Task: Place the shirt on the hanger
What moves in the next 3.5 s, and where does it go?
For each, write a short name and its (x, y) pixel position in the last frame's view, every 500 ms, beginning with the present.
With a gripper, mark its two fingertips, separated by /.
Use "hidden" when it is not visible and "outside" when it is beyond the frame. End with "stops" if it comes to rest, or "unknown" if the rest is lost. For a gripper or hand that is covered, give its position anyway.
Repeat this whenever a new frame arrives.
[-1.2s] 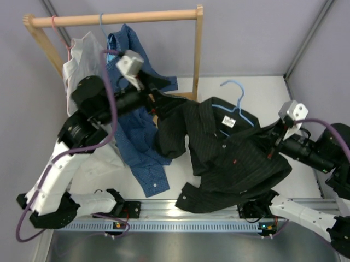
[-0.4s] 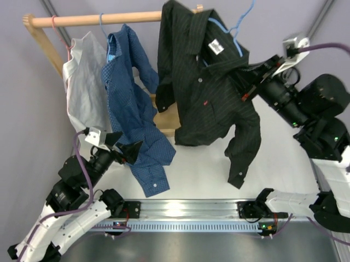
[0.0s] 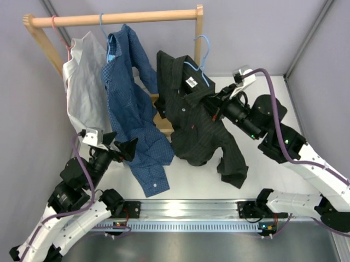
black pinstriped shirt: (196, 116) (185, 104) (182, 112) stops
light blue hanger: (197, 73) (180, 37) (179, 42) (179, 47) stops
robot's left gripper: (116, 132)/(136, 137) (100, 129)/(121, 127) (105, 133)/(125, 135) (81, 148)/(103, 144) (69, 156)/(93, 150) (80, 153)/(104, 149) (89, 149)/(112, 147) (92, 145)/(114, 143)
robot's right gripper: (199, 97)/(200, 96) (176, 59)/(177, 59) (178, 61)/(179, 61) (166, 76)/(191, 74) (253, 115)/(278, 116) (267, 134)/(291, 136) (260, 134)/(286, 135) (257, 134)/(283, 134)

